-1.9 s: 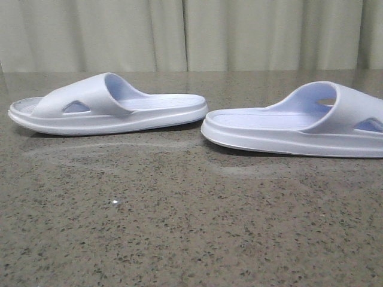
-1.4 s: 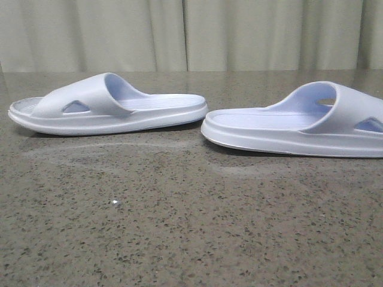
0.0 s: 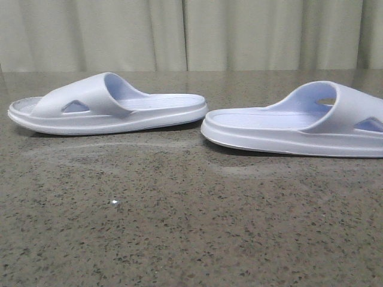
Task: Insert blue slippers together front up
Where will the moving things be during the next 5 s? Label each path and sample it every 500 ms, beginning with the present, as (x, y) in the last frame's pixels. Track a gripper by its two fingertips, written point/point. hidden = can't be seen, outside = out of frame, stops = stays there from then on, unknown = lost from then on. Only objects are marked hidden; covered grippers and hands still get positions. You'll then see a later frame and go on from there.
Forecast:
light blue slipper: (108, 109) (108, 109) (108, 109) (108, 109) (108, 109) (108, 109) (108, 109) (109, 109) (114, 107) (123, 104) (132, 101)
left gripper: outside outside outside outside (7, 61)/(0, 112) (21, 78)/(1, 128) (39, 76)/(9, 128) (55, 77)/(21, 128) (64, 82)/(35, 124) (65, 85)/(43, 117) (67, 89)/(52, 109)

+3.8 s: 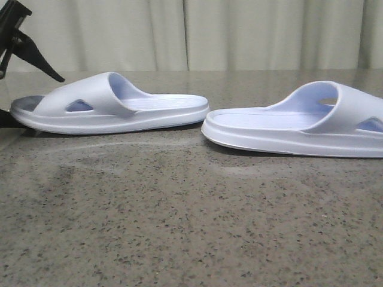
light blue slipper: (110, 109) (119, 105) (128, 102) (130, 86) (101, 17) (99, 5) (102, 7) stops
left gripper: (63, 81)/(31, 127) (65, 84)/(40, 120) (66, 88)/(48, 112) (60, 78)/(50, 94) (22, 14)/(26, 37) (15, 4)/(22, 28) (15, 5)/(22, 29) stops

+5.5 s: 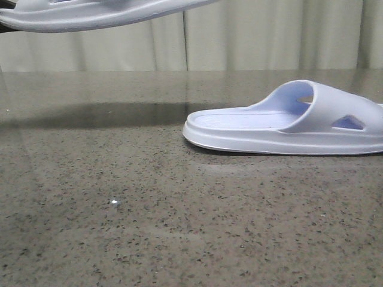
light blue slipper: (104, 8) (104, 8) (104, 8) (84, 2) (96, 4) (127, 8) (158, 12) (168, 16) (165, 20) (163, 26) (161, 32)
light blue slipper: (293, 123) (290, 119) (302, 67) (269, 1) hidden hidden (239, 0) (248, 1) (254, 1) (257, 2) (257, 5)
left gripper: (16, 7)/(23, 30) (16, 7)/(23, 30) (16, 7)/(23, 30) (14, 4)/(29, 28) (15, 2)/(24, 26) (36, 3)/(41, 28) (57, 5)/(59, 30) (65, 7)/(65, 32) (67, 7)/(63, 30) (69, 7)/(63, 31) (70, 8)/(62, 31)

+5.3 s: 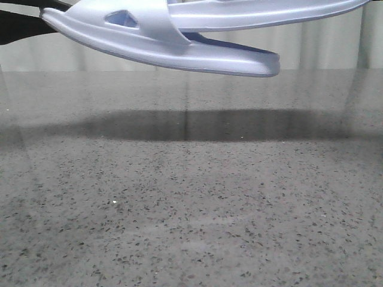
light blue slipper: (160, 36) (157, 42) (154, 29) (164, 24) (169, 22) (189, 19) (214, 14) (223, 9) (229, 7) (233, 1) hidden
light blue slipper: (257, 6) (254, 13) (245, 10) (242, 7) (239, 5) (257, 4) (282, 3) (294, 2) (296, 2) hidden hidden
left gripper: (71, 9)/(62, 32) (72, 9)/(62, 31) (72, 0)/(59, 5) (83, 0)/(69, 2) (90, 0)/(75, 0) (115, 0)/(101, 0) (150, 0)/(136, 0) (162, 0)/(150, 0) (166, 0)/(154, 0) (156, 0)/(146, 0) (141, 2)/(133, 13)
right gripper: outside (358, 0)/(364, 16) (348, 5)/(359, 27) (345, 2)/(354, 22) (343, 0)/(351, 18) outside outside outside outside outside outside

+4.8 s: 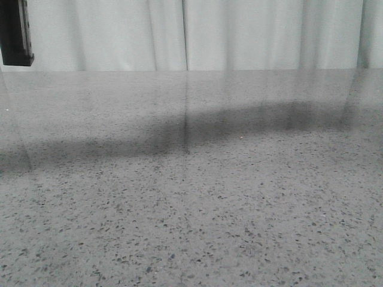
light blue slipper: hidden (206, 15) (194, 51) (182, 74) (169, 100) (162, 113) (158, 117) (154, 121) stops
light blue slipper: hidden (260, 1) (254, 26) (246, 52) (233, 80) (226, 91) (224, 91) (221, 91) stops
left gripper: (144, 0)/(135, 0) (137, 6)/(129, 33) (126, 39)/(109, 63) (113, 62)/(91, 83) (102, 90)/(76, 109) (98, 101)/(71, 126) (99, 98)/(73, 134) (100, 94)/(74, 143) (97, 94)/(61, 142) (84, 82)/(55, 114) outside

